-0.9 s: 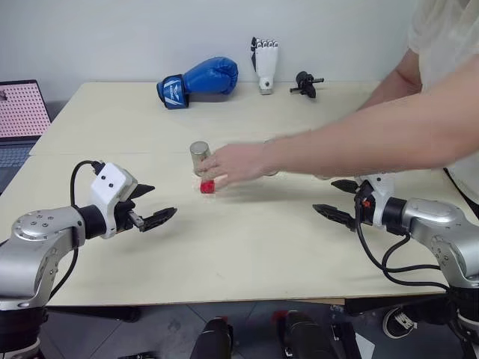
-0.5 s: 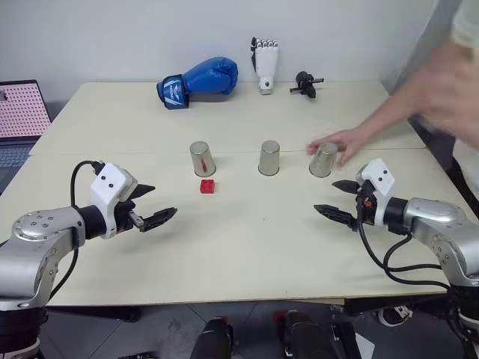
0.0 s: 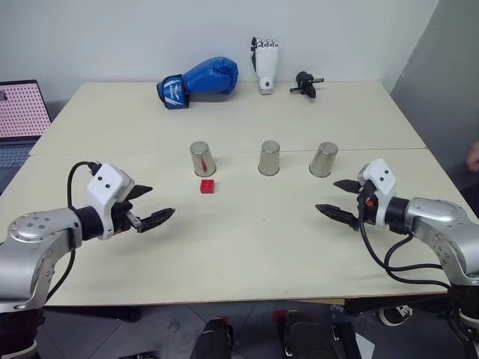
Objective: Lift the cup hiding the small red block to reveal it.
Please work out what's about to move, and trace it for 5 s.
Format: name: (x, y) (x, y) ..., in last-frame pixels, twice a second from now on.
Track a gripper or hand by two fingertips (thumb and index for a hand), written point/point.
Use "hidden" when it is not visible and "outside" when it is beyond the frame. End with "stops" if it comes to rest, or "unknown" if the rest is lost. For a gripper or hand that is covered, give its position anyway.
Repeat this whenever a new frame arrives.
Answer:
metal cup: (202, 159) (202, 159) (201, 157) (200, 148) (212, 146) (249, 159) (257, 162) (253, 162) (244, 162) (239, 159) (241, 161)
metal cup: (269, 158) (269, 158) (269, 158) (266, 159) (246, 164) (204, 162) (195, 161) stops
left gripper: (153, 188)/(175, 209) (152, 188)/(174, 209) (152, 187)/(174, 209) (153, 185)/(174, 206) (152, 184)/(174, 206) (153, 184)/(174, 206) (186, 185)/(206, 209) (199, 183)/(221, 205) (200, 182)/(223, 203) (199, 179)/(221, 201) (197, 179)/(220, 200)
right gripper: (333, 183)/(315, 206) (334, 183)/(316, 205) (334, 182)/(316, 204) (335, 181)/(317, 203) (336, 180)/(317, 202) (336, 178)/(317, 201) (297, 175)/(277, 192) (266, 163)/(248, 178) (252, 156)/(241, 168) (249, 151)/(243, 157) (249, 156)/(240, 167)
hand on the left: outside outside (323, 101)/(308, 96) (207, 146)/(183, 134) (221, 148)/(198, 139) outside (359, 49)/(347, 57) outside outside outside outside
hand on the right: (469, 160)/(472, 170) outside outside outside (251, 158)/(232, 173) (211, 156)/(188, 172) outside outside outside outside outside

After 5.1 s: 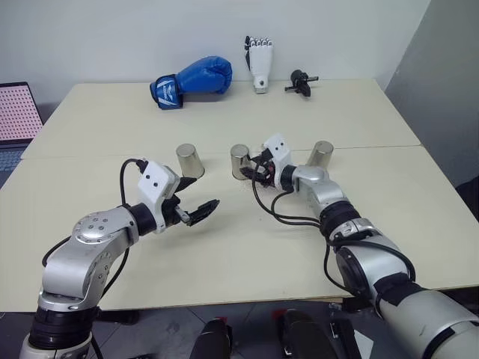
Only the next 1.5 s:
metal cup: (241, 162) (243, 147) (245, 128) (257, 113)
right gripper: (249, 157)/(239, 170) (251, 141)/(237, 153) (252, 119)/(238, 127) (264, 102)/(246, 107)

